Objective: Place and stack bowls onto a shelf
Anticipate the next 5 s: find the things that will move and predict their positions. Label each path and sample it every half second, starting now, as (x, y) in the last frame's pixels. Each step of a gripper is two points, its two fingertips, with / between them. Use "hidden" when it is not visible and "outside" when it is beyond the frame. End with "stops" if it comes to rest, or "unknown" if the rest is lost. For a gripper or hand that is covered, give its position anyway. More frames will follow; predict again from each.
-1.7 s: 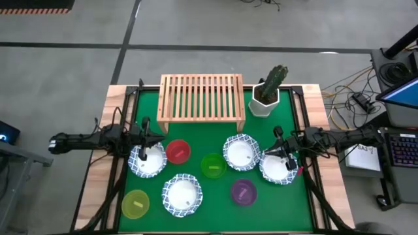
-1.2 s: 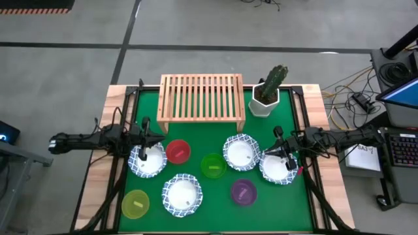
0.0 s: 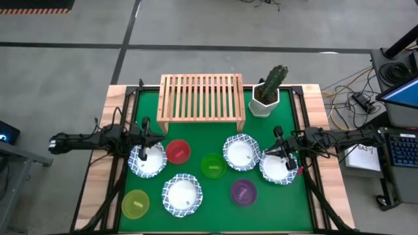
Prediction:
robot's left gripper: (165, 137)/(165, 137) (165, 137)/(165, 138) (165, 137)/(165, 138) (165, 137)/(165, 138) (165, 137)/(165, 137) (152, 123)/(152, 124) (141, 118)/(141, 118) (158, 117)/(158, 117) (171, 120)/(171, 121) (173, 122)/(173, 122) (176, 124)/(176, 124)
robot's right gripper: (264, 155)/(263, 154) (264, 155)/(263, 154) (264, 155)/(263, 154) (264, 155)/(263, 154) (264, 155)/(263, 154) (262, 150)/(262, 149) (261, 147)/(261, 146) (266, 131)/(266, 131) (258, 130)/(258, 130) (249, 145)/(249, 144) (246, 158)/(246, 157)

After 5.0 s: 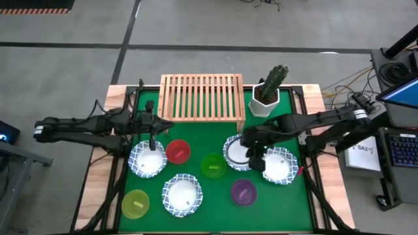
purple plastic bowl: (244, 193) (244, 193) (244, 193) (244, 193) (244, 193) (244, 194) (246, 197) (237, 190) (220, 166) (213, 119) (216, 98)
robot's right gripper: (246, 158)/(246, 157) (252, 175)/(252, 174) (252, 190)/(252, 189) (252, 191)/(252, 190) (252, 186)/(252, 184) (249, 186)/(251, 179) (248, 186)/(249, 184) (244, 184)/(244, 184) (224, 158)/(224, 158) (217, 108)/(217, 108) (227, 89)/(227, 89)

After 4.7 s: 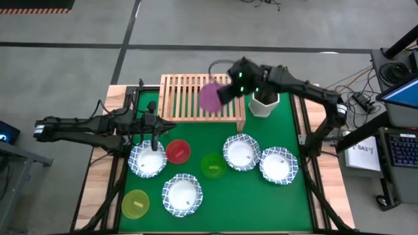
robot's left gripper: (177, 124)/(177, 125) (177, 124)/(177, 125) (177, 124)/(177, 125) (177, 124)/(177, 125) (181, 124)/(181, 124) (187, 137)/(187, 137) (185, 160)/(185, 161) (181, 166)/(181, 166) (183, 158)/(183, 165) (181, 160)/(182, 165) (181, 164)/(181, 164)
robot's right gripper: (222, 92)/(222, 92) (228, 92)/(228, 92) (229, 90)/(230, 89) (228, 85)/(232, 83) (229, 115)/(230, 110) (238, 159)/(237, 156) (240, 166)/(239, 163) (246, 163)/(245, 160) stops

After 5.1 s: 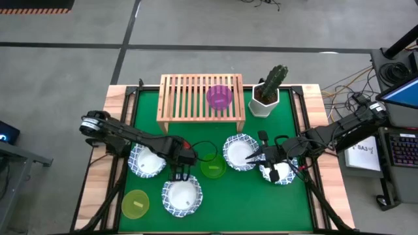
red plastic bowl: (180, 151) (200, 138) (213, 101) (216, 92) (218, 92) (219, 95) stops
robot's left gripper: (181, 164)/(181, 164) (197, 152)/(197, 152) (211, 111)/(211, 111) (215, 100)/(215, 100) (216, 102)/(216, 102) (212, 95)/(212, 101) (194, 128)/(195, 133) (167, 159)/(170, 165) (159, 168)/(165, 174) (159, 168)/(164, 172) (163, 170)/(164, 171)
robot's right gripper: (247, 163)/(246, 160) (247, 163)/(246, 160) (246, 163)/(246, 160) (246, 163)/(246, 160) (246, 163)/(246, 160) (246, 163)/(246, 160) (244, 160)/(244, 157) (241, 149)/(240, 147) (240, 147)/(239, 144) stops

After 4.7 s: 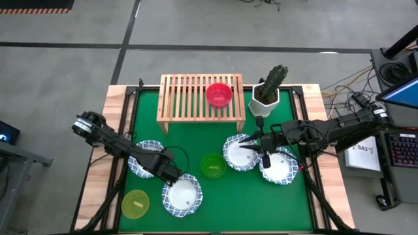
blue and white patterned bowl: (148, 159) (148, 161) (155, 164) (160, 141) (165, 111) (170, 87) (175, 87) stops
robot's left gripper: (160, 169)/(165, 173) (163, 170)/(164, 171) (163, 173)/(163, 173) (175, 164)/(175, 164) (179, 129)/(179, 129) (175, 102)/(175, 102) (180, 99)/(180, 99) (181, 98)/(181, 100) (178, 97)/(180, 104) (186, 122)/(187, 128) (185, 147)/(185, 154)

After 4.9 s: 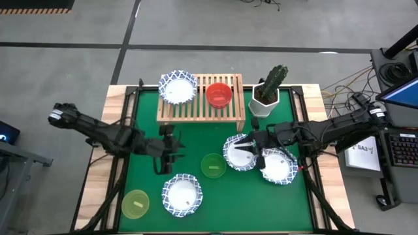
blue and white patterned bowl: (242, 152) (242, 152) (242, 152) (242, 152) (242, 152) (242, 153) (240, 154) (222, 146) (193, 114) (187, 104) (181, 94)
robot's left gripper: (186, 147)/(186, 154) (179, 142)/(179, 149) (175, 141)/(175, 147) (174, 141)/(174, 148) (174, 141)/(174, 148) (174, 141)/(174, 148) (174, 141)/(174, 148) (173, 138)/(173, 144) (169, 136)/(168, 142) (150, 117)/(149, 123) (151, 118)/(150, 124)
robot's right gripper: (235, 147)/(234, 145) (223, 152)/(223, 150) (229, 153)/(230, 150) (234, 169)/(236, 164) (236, 173)/(236, 167) (239, 173)/(240, 168) (240, 171)/(240, 171) (230, 165)/(230, 164) (198, 120)/(198, 120) (186, 93)/(186, 93) (187, 93)/(187, 91)

